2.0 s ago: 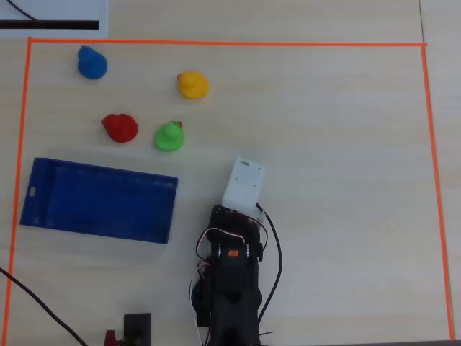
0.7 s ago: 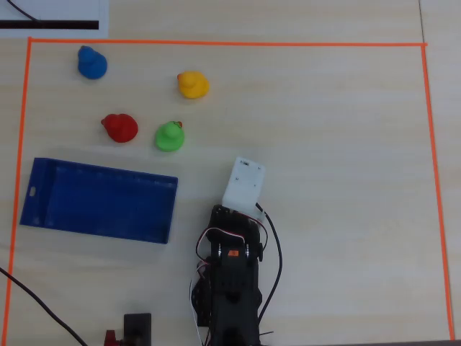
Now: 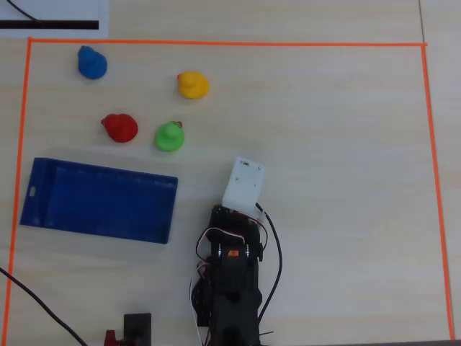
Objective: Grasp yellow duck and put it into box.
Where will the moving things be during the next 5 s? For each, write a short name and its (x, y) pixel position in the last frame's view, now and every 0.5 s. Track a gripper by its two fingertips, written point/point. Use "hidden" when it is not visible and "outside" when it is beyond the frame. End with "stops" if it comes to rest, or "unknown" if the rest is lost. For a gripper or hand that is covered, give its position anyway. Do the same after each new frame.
gripper: (232, 213)/(225, 211) (232, 213)/(225, 211) (232, 213)/(225, 211) (232, 213)/(225, 211) (232, 213)/(225, 211) (232, 213)/(225, 211) (230, 213)/(215, 208) (234, 213)/(223, 211) (244, 144)/(195, 120) (215, 98)/(171, 76) (215, 84)/(170, 69)

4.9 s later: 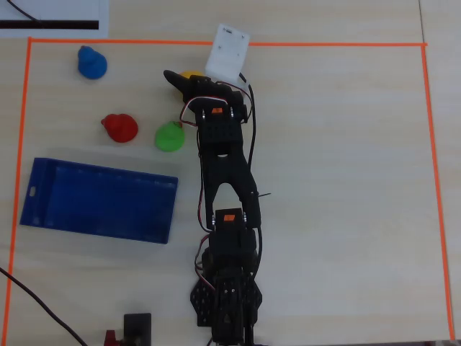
yellow rubber duck: (193, 84) (193, 84) (193, 84) (192, 84) (193, 79) (200, 77) (202, 88) (199, 105) (186, 135) (157, 179) (125, 198)
gripper: (215, 88)/(171, 71) (214, 81)/(169, 72) (214, 86)/(172, 78) (213, 86)/(172, 77) (207, 86)/(190, 83) (211, 83)/(208, 82) (227, 61)/(225, 60) (231, 80)/(229, 79) (209, 139)/(207, 138) (181, 177)/(179, 177) (147, 195)/(144, 195)

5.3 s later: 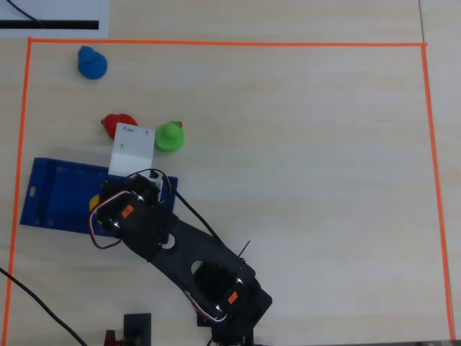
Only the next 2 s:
yellow rubber duck: (105, 209) hidden (119, 190) stops
gripper: (127, 199)/(125, 199) (119, 198)/(114, 197) (135, 183)/(118, 180) (225, 177)/(225, 177) (226, 212)/(226, 212)

